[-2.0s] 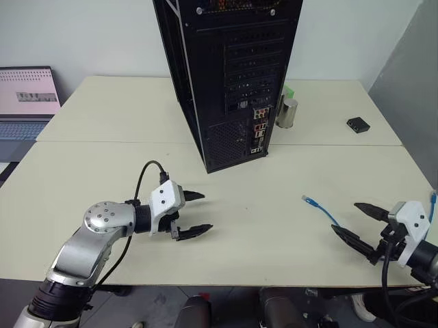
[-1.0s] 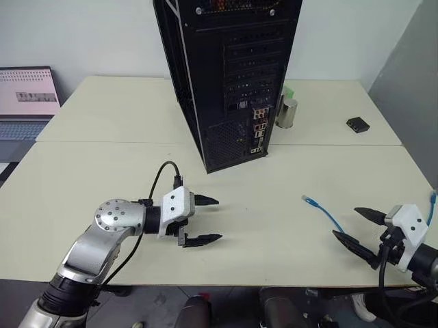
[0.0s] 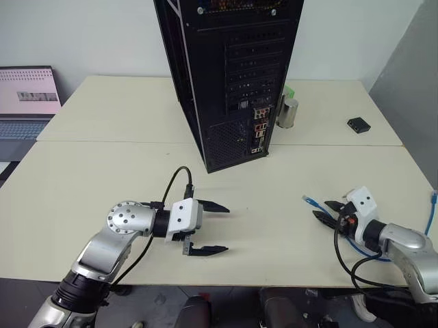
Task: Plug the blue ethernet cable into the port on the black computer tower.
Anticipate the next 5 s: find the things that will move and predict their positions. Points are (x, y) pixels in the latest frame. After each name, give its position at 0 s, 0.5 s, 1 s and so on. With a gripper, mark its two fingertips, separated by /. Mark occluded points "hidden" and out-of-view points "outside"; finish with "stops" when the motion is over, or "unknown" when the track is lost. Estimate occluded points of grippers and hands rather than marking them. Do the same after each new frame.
blue ethernet cable: (375, 234) (370, 233) (342, 234) (334, 233) (330, 232) (329, 232) (328, 232) (330, 227) stops
left gripper: (230, 211)/(229, 249) (232, 203)/(232, 238) (245, 196)/(244, 231) (250, 204)/(249, 226) (254, 211)/(251, 220) (254, 212)/(251, 218) (257, 208)/(253, 217) (258, 198)/(254, 207) (257, 195)/(253, 204) (257, 194)/(253, 202) (243, 173)/(246, 197)
right gripper: (324, 202)/(313, 210) (309, 206)/(307, 209) (275, 216)/(272, 219) (263, 217)/(261, 220) (259, 215)/(257, 219) (265, 206)/(261, 216) (281, 191)/(270, 212) (266, 195)/(257, 210) (257, 196)/(253, 204) (255, 197)/(253, 202) (259, 193)/(257, 197)

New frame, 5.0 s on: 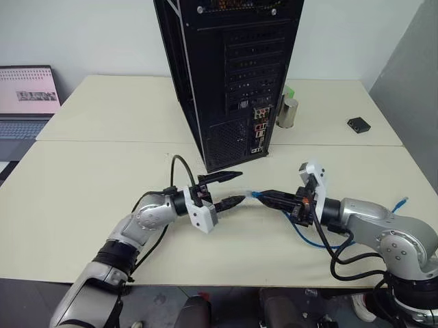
blue ethernet cable: (327, 228) (328, 208) (324, 197) (320, 196) (319, 195) (318, 195) (317, 195) (316, 194) (313, 192) (310, 191) (304, 189)
left gripper: (243, 173)/(246, 197) (211, 161)/(245, 185) (211, 148)/(248, 169) stops
right gripper: (259, 193)/(257, 197) (272, 158)/(270, 161) (275, 139)/(272, 141) (268, 135)/(264, 137) (266, 133)/(263, 136) (266, 132)/(262, 135) (266, 132)/(263, 135) (265, 132)/(262, 135) (261, 130)/(257, 133) (258, 129)/(255, 132) (253, 127)/(248, 131)

